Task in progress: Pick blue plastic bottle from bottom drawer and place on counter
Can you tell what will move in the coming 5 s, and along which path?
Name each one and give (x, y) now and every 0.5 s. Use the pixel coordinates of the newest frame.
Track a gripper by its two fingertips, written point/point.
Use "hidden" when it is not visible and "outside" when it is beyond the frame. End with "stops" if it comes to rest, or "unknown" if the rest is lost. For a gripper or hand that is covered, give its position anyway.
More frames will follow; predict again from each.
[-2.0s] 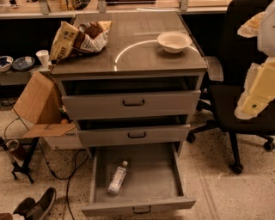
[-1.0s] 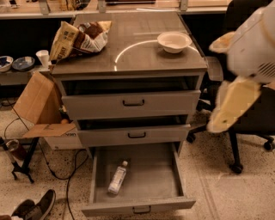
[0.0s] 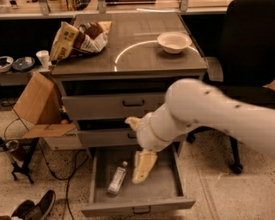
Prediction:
robot gripper: (125, 121)/(136, 181) (109, 132)/(122, 187) (104, 132)/(120, 186) (96, 137)/(122, 181) (93, 144)/(125, 177) (99, 154)/(131, 183) (100, 158)/(131, 186) (100, 158)/(129, 184) (100, 158)/(127, 182) (100, 161)/(125, 182) (99, 169)/(124, 188)

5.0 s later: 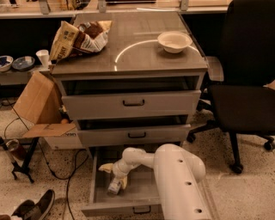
clear plastic bottle with blue-white label: (118, 178) (118, 178) (117, 179) (117, 180) (116, 180) (118, 179) (126, 177) (139, 174) (156, 173) (170, 162) (179, 139)
robot gripper: (99, 169)/(124, 188) (103, 170)/(124, 189) (106, 171)/(123, 188) (109, 173)/(122, 187) (111, 174)/(120, 186) (113, 173)/(123, 185) (120, 171)/(131, 182) (133, 168)/(144, 180) (148, 166)/(162, 179) (161, 155)/(177, 170) (170, 131)/(186, 147)

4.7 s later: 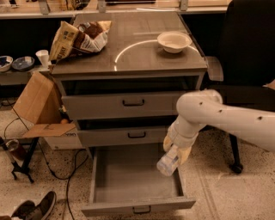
clear plastic bottle with blue-white label: (173, 156) (182, 130) (180, 106) (171, 83) (163, 59) (156, 55) (148, 51) (136, 40) (124, 31) (126, 35) (128, 40)
robot gripper: (165, 149)/(180, 164) (172, 122)/(189, 139) (168, 99)/(185, 115) (158, 76)/(175, 93) (149, 54)/(165, 70) (145, 49)/(159, 66) (140, 43)/(153, 63) (128, 29)/(137, 52) (116, 19)/(125, 43) (118, 18)/(128, 45) (120, 17)/(131, 47)

